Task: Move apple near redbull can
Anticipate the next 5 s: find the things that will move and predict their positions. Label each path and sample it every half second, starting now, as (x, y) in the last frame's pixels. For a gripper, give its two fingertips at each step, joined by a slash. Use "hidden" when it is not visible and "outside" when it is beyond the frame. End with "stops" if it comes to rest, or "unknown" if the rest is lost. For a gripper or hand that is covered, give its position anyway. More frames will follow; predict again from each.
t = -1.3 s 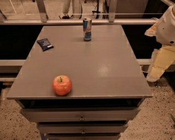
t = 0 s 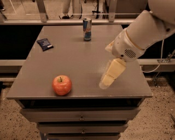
red apple: (62, 85) (62, 85) (62, 85) (62, 85) (62, 85) (61, 88) (77, 74) (93, 57) (95, 48) (98, 38) (101, 33)
robot gripper with yellow fingers: (103, 87)/(106, 49) (80, 99)/(87, 60) (63, 108)/(74, 67) (59, 105)/(70, 69) (57, 97)/(62, 77) (57, 99)/(62, 80) (73, 85)/(79, 67) (90, 68)/(96, 51) (91, 58)/(97, 43) (95, 47)/(101, 34) (98, 41)/(103, 30)

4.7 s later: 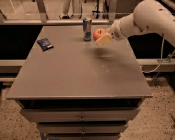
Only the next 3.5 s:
robot gripper with yellow fingers: (97, 43)/(102, 31) (98, 41)/(103, 30) (97, 42)/(103, 31) (94, 42)/(100, 32) (90, 45)/(100, 25) (91, 46)/(102, 24) (101, 45)/(114, 23) (110, 44)/(125, 21)

